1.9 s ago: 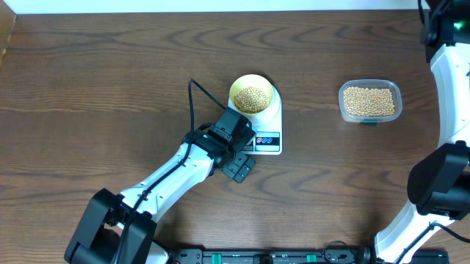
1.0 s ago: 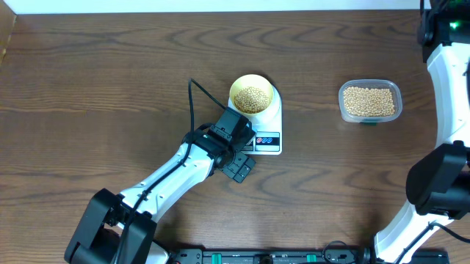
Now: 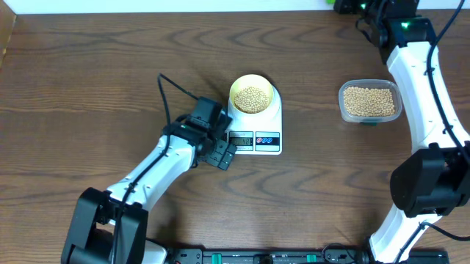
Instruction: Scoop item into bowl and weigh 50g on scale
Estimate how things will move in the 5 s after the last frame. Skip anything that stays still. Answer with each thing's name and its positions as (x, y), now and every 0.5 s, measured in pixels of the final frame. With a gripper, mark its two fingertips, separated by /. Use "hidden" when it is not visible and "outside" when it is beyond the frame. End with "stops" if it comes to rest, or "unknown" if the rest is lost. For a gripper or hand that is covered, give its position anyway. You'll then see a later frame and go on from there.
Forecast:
green plastic scoop: (334, 0) (332, 35) (349, 54) (382, 62) hidden (423, 31) (410, 58) (401, 81) (390, 94) (377, 97) (374, 95)
robot's right gripper: outside (339, 29)/(339, 29) (353, 40)/(353, 40) (399, 43)/(399, 43) outside outside (409, 58)/(409, 58) (404, 70)/(404, 70) (387, 82)/(387, 82) (378, 84)/(378, 84) (374, 84)/(374, 84)

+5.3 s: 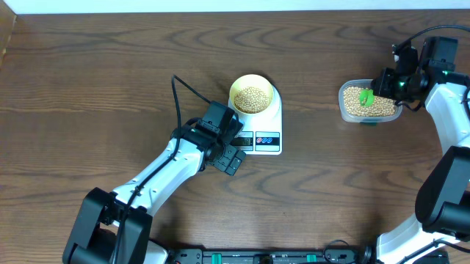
green plastic scoop: (372, 95) (381, 91) (380, 95) (373, 95) (371, 94) (380, 91) (387, 86) (392, 86) (397, 86) (359, 77) (321, 67)
robot's right gripper: (373, 83)/(373, 83) (389, 80)/(389, 80) (388, 85)/(388, 85) (373, 85)/(373, 85) (374, 84)/(374, 84) (381, 83)/(381, 83) (395, 79)/(395, 79) (393, 81)/(393, 81) (409, 76)/(409, 76) (381, 67)/(381, 67) (311, 55)/(311, 55)

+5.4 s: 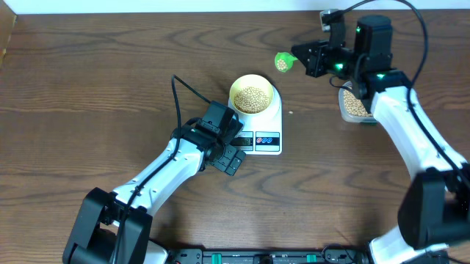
green plastic scoop: (290, 60) (278, 66) (268, 70) (263, 65) (262, 63) (267, 61) (274, 58) (292, 55) (328, 61) (362, 78) (391, 75)
robot's right gripper: (292, 49)/(292, 49) (277, 59)/(277, 59) (263, 61)/(263, 61) (258, 59)/(258, 59) (257, 55)/(257, 55) (266, 51)/(266, 51) (276, 46)/(276, 46) (291, 41)/(291, 41) (331, 46)/(331, 46) (368, 66)/(368, 66) (402, 58)/(402, 58)

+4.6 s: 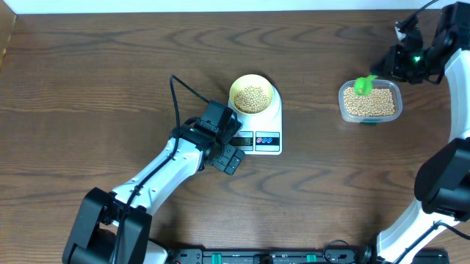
green plastic scoop: (369, 82) (393, 74) (398, 71) (371, 55) (318, 41) (285, 61) (258, 78) (257, 83) (257, 88) stops
robot's right gripper: (373, 70)/(373, 70) (401, 59)/(401, 59) (389, 57)/(389, 57) (366, 44)/(366, 44) (294, 24)/(294, 24) (255, 56)/(255, 56) (252, 77)/(252, 77) (250, 79)/(250, 79) (252, 83)/(252, 83) stops

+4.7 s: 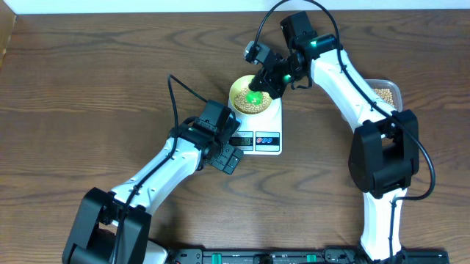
green plastic scoop: (256, 93) (260, 89) (262, 82) (266, 71) (284, 61) (322, 53) (358, 53) (369, 59) (369, 73) (380, 93) (381, 99)
robot's right gripper: (251, 87)/(251, 87) (258, 81)/(258, 81) (261, 70)/(261, 70) (264, 63)/(264, 63) (287, 49)/(287, 49) (329, 40)/(329, 40) (376, 43)/(376, 43) (380, 47)/(380, 47) (378, 60)/(378, 60) (388, 84)/(388, 84) (381, 87)/(381, 87)

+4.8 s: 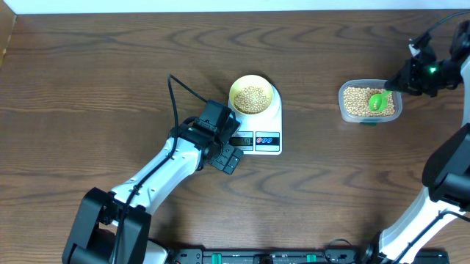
robot's right gripper: (386, 86)/(386, 86) (375, 86)/(375, 86) (375, 85)/(378, 85) (361, 85)/(394, 86) (362, 78)/(395, 79) (384, 39)/(387, 39) (385, 63)/(385, 63) (404, 61)/(404, 61) (408, 74)/(408, 74) (405, 73)/(406, 74) (384, 62)/(389, 63)

